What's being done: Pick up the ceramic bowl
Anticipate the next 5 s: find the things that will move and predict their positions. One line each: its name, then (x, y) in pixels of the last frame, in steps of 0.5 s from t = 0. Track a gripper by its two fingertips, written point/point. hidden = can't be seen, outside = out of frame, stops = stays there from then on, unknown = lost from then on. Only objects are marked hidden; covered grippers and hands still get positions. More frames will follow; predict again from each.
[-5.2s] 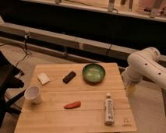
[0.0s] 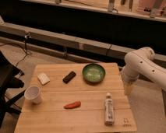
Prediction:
robot gripper with yellow fingers: (120, 75)/(127, 95) (120, 75)/(127, 95) (119, 75)/(127, 95) (119, 75)/(127, 94) (119, 75)/(127, 94) (119, 75)/(127, 94) (118, 75)/(126, 94) (118, 74)/(126, 94) (118, 74)/(126, 94) (117, 74)/(126, 93) (110, 71)/(121, 90)

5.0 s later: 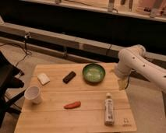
robot gripper with yellow fingers: (110, 71)/(121, 90) (109, 71)/(120, 89) (107, 71)/(119, 89) (105, 71)/(118, 88) (103, 71)/(117, 88) (102, 71)/(115, 87) (100, 71)/(114, 87) (98, 71)/(113, 87) (97, 71)/(112, 86) (95, 71)/(111, 86) (93, 71)/(110, 85)

